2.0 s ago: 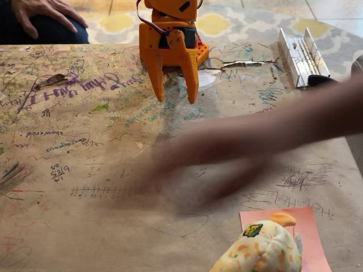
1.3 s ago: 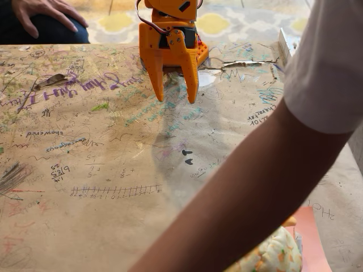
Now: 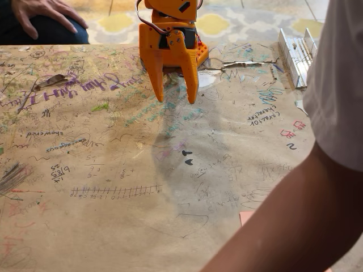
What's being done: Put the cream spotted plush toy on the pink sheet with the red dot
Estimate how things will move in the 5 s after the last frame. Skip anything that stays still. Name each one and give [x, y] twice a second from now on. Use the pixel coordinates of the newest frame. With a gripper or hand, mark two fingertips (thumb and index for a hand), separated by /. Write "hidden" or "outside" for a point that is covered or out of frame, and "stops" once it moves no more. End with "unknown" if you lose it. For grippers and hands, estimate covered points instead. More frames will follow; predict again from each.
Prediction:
cream spotted plush toy: hidden hidden [258, 255] [258, 255] [258, 255] [258, 255] hidden [258, 255] [258, 255] [75, 156] [55, 133]
white marker with red cap: hidden hidden hidden hidden [252, 169] [306, 173] [317, 166] [316, 167] hidden hidden hidden
hand on the left: [35, 38]/[76, 32] outside outside outside [35, 39]/[76, 32] [34, 39]/[76, 32] [33, 39]/[75, 32] outside [188, 241]/[247, 248] [68, 129]/[83, 139] [49, 51]/[72, 49]
hand on the right: outside outside outside outside [228, 184]/[243, 205] [262, 194]/[279, 221] [250, 196]/[269, 223] [248, 196]/[268, 221] outside outside outside
gripper: [163, 107]/[181, 108] [163, 107]/[181, 108] [163, 107]/[181, 108] [163, 107]/[181, 108] [163, 107]/[181, 108] [152, 102]/[165, 105] [148, 83]/[159, 83] [155, 106]/[163, 106] [145, 105]/[153, 105] stops

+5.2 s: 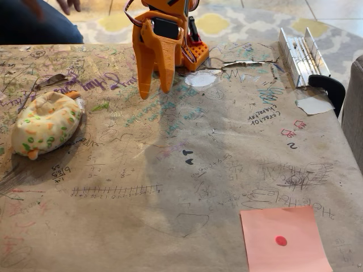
cream spotted plush toy: [48, 124] [48, 124] [48, 124] [48, 124] [49, 123] [36, 116] [104, 52] [159, 1] hidden [204, 110] [214, 188]
hand on the left: [41, 20]/[68, 13] [11, 32]/[43, 19] [11, 30]/[39, 11] [8, 29]/[30, 9] [4, 29]/[39, 22] [2, 29]/[32, 19] [7, 29]/[38, 21] [10, 30]/[44, 23] stops
gripper: [143, 104]/[155, 104] [138, 89]/[156, 86] [56, 79]/[62, 100] [7, 117]/[32, 144] [19, 117]/[45, 143] [33, 117]/[34, 119] [85, 95]/[85, 96] outside outside [199, 96]/[220, 105] [182, 114]/[205, 122]

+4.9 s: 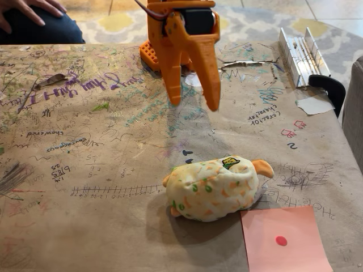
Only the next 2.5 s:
cream spotted plush toy: [214, 188] [214, 188] [214, 188] [214, 188] [209, 185] [206, 158]
gripper: [179, 109]/[202, 118] [186, 150]/[207, 170] [160, 126]/[168, 133] [193, 153]/[237, 178] [187, 169]/[226, 197] [193, 164]/[195, 165]

